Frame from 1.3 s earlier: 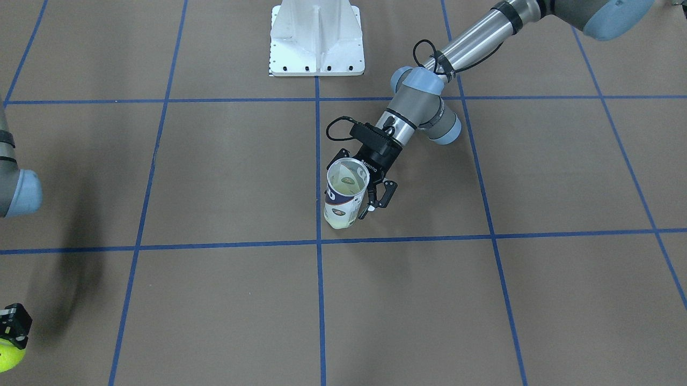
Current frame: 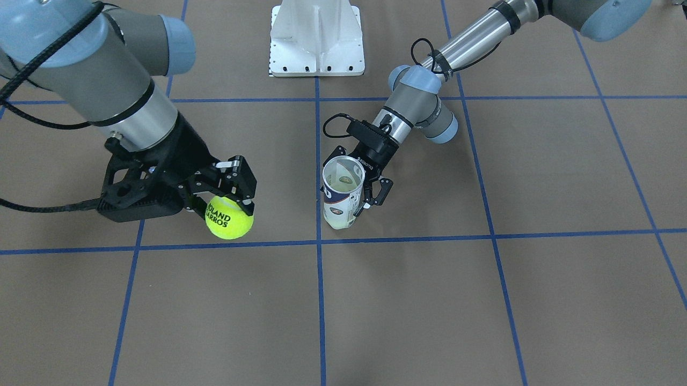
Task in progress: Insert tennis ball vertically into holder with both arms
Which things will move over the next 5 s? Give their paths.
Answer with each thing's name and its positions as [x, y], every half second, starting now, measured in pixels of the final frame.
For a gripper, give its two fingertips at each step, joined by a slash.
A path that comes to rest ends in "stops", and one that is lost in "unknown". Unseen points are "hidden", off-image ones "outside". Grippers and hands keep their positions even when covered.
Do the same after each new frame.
yellow tennis ball: [229, 217] [281, 185] [333, 154] [334, 157] [335, 162] [337, 173] [339, 184] [340, 193] stops
robot's left gripper: [353, 215]/[323, 192] [352, 214]/[322, 192] [352, 214]/[322, 191] [352, 214]/[323, 191] [353, 214]/[323, 191] [353, 214]/[323, 192] [352, 213]/[323, 190] [359, 209]/[329, 186] [370, 204]/[340, 181] [406, 180]/[376, 158] [457, 162]/[426, 140]
robot's right gripper: [249, 212]/[212, 217] [311, 169]/[275, 176] [350, 151]/[316, 159] [351, 156]/[318, 163] [356, 155]/[320, 162] [363, 153]/[316, 161] [364, 150]/[317, 158] [361, 152]/[313, 160] [355, 157]/[307, 165] [350, 162]/[302, 169] [308, 169]/[260, 176]

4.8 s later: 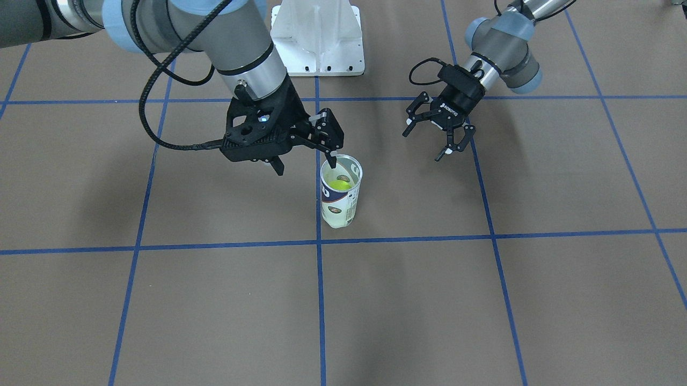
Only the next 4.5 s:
robot's left gripper: [434, 162]/[404, 140] [508, 185]/[471, 164] [618, 222]/[570, 209] [681, 237]/[630, 229] outside outside outside outside stops
robot's right gripper: [334, 166]/[286, 173] [253, 178]/[205, 185] [143, 203]/[93, 212] [25, 217]/outside outside outside outside outside outside outside

